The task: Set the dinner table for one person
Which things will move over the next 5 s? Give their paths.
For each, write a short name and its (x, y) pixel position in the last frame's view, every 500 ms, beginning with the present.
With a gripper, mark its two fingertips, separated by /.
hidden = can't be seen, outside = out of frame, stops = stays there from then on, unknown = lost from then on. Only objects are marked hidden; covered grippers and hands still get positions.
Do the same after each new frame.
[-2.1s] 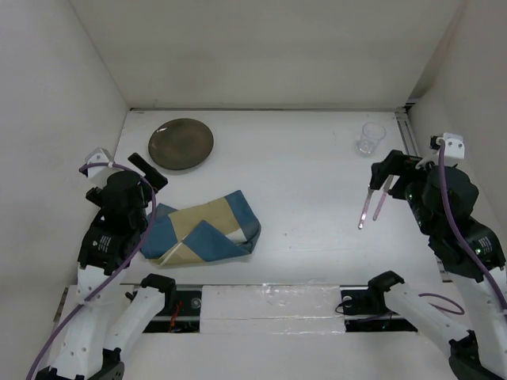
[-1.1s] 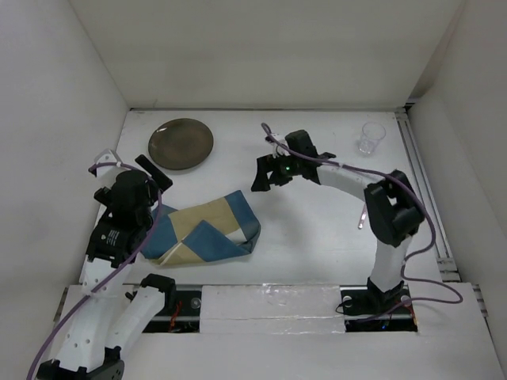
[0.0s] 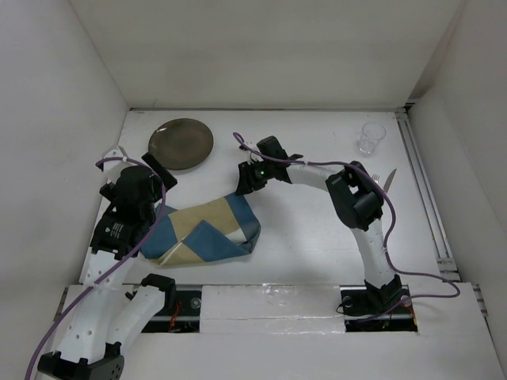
blue and tan striped placemat: (203, 229) (220, 208) (247, 176) (274, 144) (299, 156) (234, 166) (237, 173) (265, 183) (274, 194) (276, 195) (283, 195)
robot's left gripper: (137, 191)/(164, 171) (137, 190)/(165, 170) (138, 190)/(166, 171) (138, 190)/(166, 170) (182, 186)/(207, 174) (145, 191)/(163, 168) (154, 195)/(175, 173) (197, 197)/(216, 180) (227, 213)/(245, 197) (239, 216)/(259, 199) (238, 216)/(258, 197)
robot's right gripper: (236, 194)/(241, 192) (240, 195)/(240, 195) (220, 184)/(220, 184) (317, 96)/(317, 96) (285, 138)/(285, 138) (200, 143)/(200, 143) (284, 108)/(284, 108) (313, 161)/(313, 161) (321, 175)/(321, 175) (326, 174)/(328, 175) (312, 152)/(337, 157)

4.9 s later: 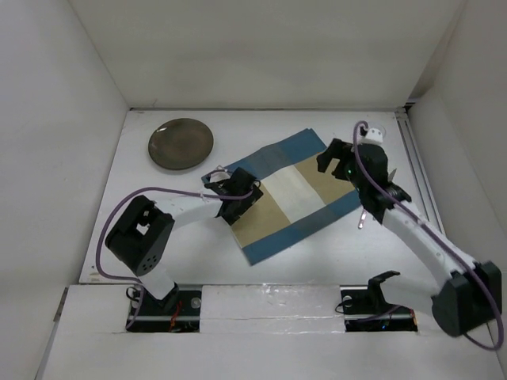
blue and tan striped placemat: (284, 195) (281, 196) (279, 195) (281, 195) (284, 196) (284, 196) (284, 196) (284, 194) (284, 194) (280, 189) (280, 174)
robot's left gripper: (238, 215)/(258, 197) (232, 218)/(249, 198) (225, 214)/(244, 195) (220, 191)/(240, 175) (223, 185)/(246, 172) (234, 213)/(259, 201) (233, 214)/(255, 201) (232, 211)/(254, 198) (232, 205)/(256, 192) (229, 210)/(252, 198) (227, 190)/(250, 179)
robot's right gripper: (317, 157)/(342, 163) (290, 163)/(313, 162) (289, 166)/(311, 162) (303, 173)/(326, 173) (298, 168)/(322, 168) (292, 189)/(316, 187) (296, 192)/(321, 190) (298, 190)/(322, 188) (291, 201)/(316, 200) (287, 207)/(312, 206) (285, 190)/(309, 190)

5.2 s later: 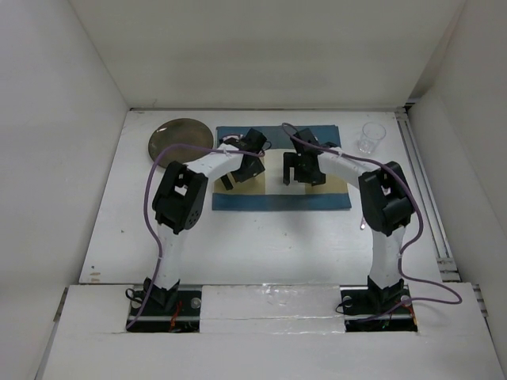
robot's left gripper: (231, 187)/(253, 175) (233, 186)/(255, 174) (233, 185)/(255, 173) (231, 180)/(253, 169) (201, 146)/(227, 127) (185, 156)/(210, 136) (163, 188)/(171, 162) (171, 176)/(175, 157) (174, 165)/(174, 163) (162, 148)/(162, 147) (162, 147)/(163, 146)
robot's right gripper: (289, 183)/(313, 184) (292, 181)/(315, 181) (291, 182)/(315, 181) (293, 171)/(318, 171) (325, 136)/(357, 137) (349, 166)/(379, 165) (323, 183)/(348, 175) (316, 186)/(339, 176) (314, 186)/(337, 177) (320, 186)/(344, 178) (336, 184)/(362, 178)

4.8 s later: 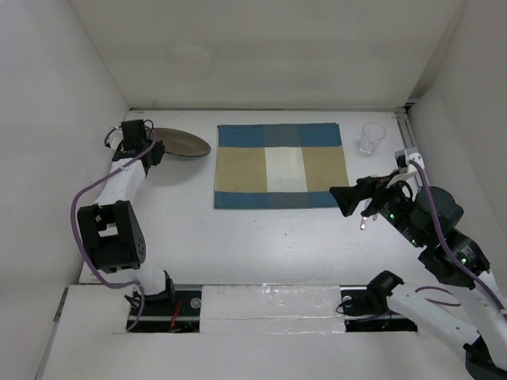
dark brown plate: (177, 142) (182, 139) (196, 131) (249, 127) (279, 141) (284, 147) (286, 152) (285, 156) stops
robot's left gripper: (162, 149)/(162, 148) (166, 147)/(166, 146) (177, 141)/(177, 140) (221, 133)/(222, 132) (257, 147)/(257, 146) (258, 150)/(258, 149) (260, 155)/(261, 154) (260, 160)/(261, 159) (259, 164)/(261, 157) (247, 158)/(255, 140) (210, 148)/(227, 128)
robot's right gripper: (331, 186)/(356, 179) (338, 186)/(364, 179) (338, 185)/(364, 179) (339, 182)/(366, 176) (342, 182)/(369, 177) (343, 182)/(371, 177) (343, 182)/(371, 177) (343, 183)/(371, 177) (341, 183)/(369, 177) (338, 183)/(366, 176) (344, 148)/(372, 156)

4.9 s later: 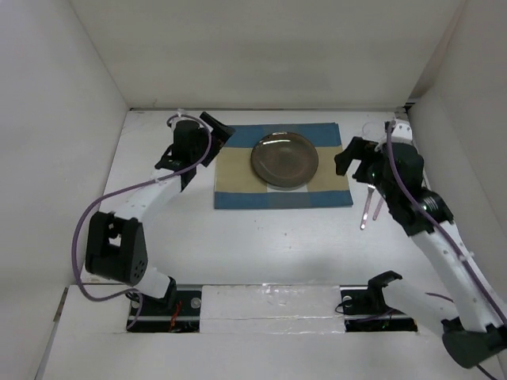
clear drinking glass: (371, 138) (371, 138) (371, 138) (369, 137) (348, 127) (328, 123) (325, 128) stops
robot's left gripper: (217, 149)/(233, 129) (169, 170)/(196, 156) (165, 184)/(193, 172) (166, 184)/(195, 173) (166, 184)/(195, 173) (167, 184)/(195, 173) (167, 184)/(196, 173) (164, 184)/(192, 172) stops
robot's right gripper: (337, 155)/(365, 160) (389, 108)/(410, 123) (378, 128)/(393, 138) (382, 138)/(384, 139) (377, 118)/(377, 118) (342, 120)/(342, 120) (336, 125)/(340, 126) (342, 112)/(366, 120) (386, 176)/(408, 193) (378, 199)/(397, 214) (380, 199)/(392, 207)

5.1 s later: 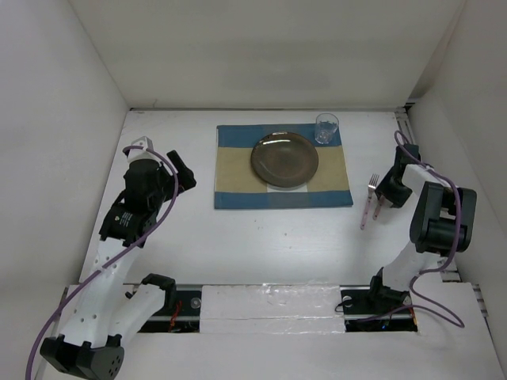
pink-handled knife: (384, 194) (382, 183) (363, 154) (337, 170) (336, 178) (335, 174) stops
pink-handled fork: (368, 201) (368, 201) (368, 201) (368, 201) (368, 201) (368, 201) (368, 201) (368, 201) (369, 201) (369, 200) (334, 163)
robot's right gripper: (380, 199)/(392, 206) (387, 201)/(387, 201) (352, 158)/(353, 158) (339, 175)/(340, 175) (337, 186)/(338, 186) (337, 178)/(337, 178) (333, 178)/(343, 178) (338, 167)/(353, 168) (367, 195)/(380, 203) (369, 204)/(370, 205) (341, 169)/(342, 170)

